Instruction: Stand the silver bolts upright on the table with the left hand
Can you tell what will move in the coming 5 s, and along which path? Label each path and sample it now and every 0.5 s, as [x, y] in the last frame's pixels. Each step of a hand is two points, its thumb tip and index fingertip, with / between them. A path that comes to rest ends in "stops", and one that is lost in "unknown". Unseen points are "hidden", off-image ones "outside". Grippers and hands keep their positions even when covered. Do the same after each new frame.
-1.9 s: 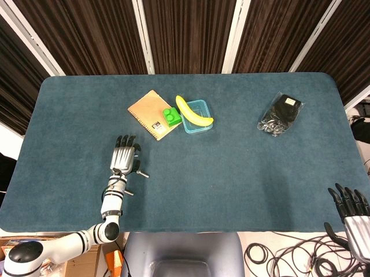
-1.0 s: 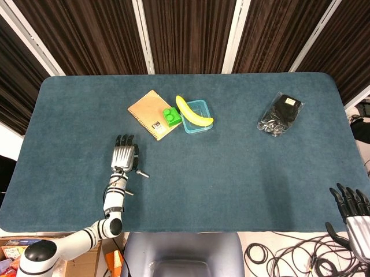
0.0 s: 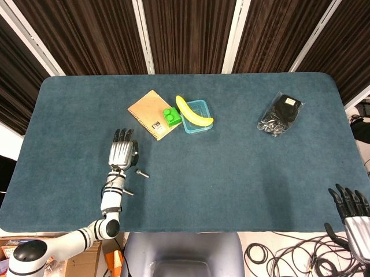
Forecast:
silver bolt: [142, 173] [142, 173] [142, 173] [142, 173] hidden [142, 173] [143, 174] [143, 175] [143, 174] [143, 170] [141, 165]
left robot hand: [136, 155]/[136, 151] [136, 155]/[136, 150] [134, 151]/[136, 143] [135, 152]/[136, 143] [157, 174]/[160, 163] [149, 180]/[153, 171] [147, 179]/[150, 173] [147, 179]/[149, 174] [146, 178]/[148, 173] [145, 173]/[146, 168] [142, 167]/[143, 163]

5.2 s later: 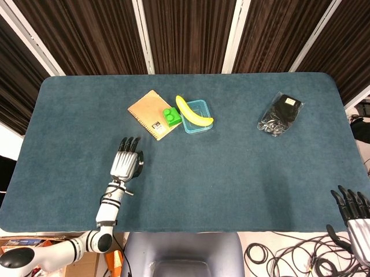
silver bolt: [127, 192] [127, 192] [127, 192] [127, 192] [127, 192] [127, 192] [127, 192] [127, 192] [124, 186] [124, 183] [124, 182]
left robot hand: [142, 165]/[142, 160] [141, 163]/[142, 156] [142, 168]/[146, 156] [131, 190]/[135, 178] [126, 196]/[130, 187] [129, 197]/[132, 191] [129, 196]/[131, 191] [129, 195]/[131, 190] [125, 188]/[126, 184] [124, 185]/[124, 180] [124, 185]/[127, 170]

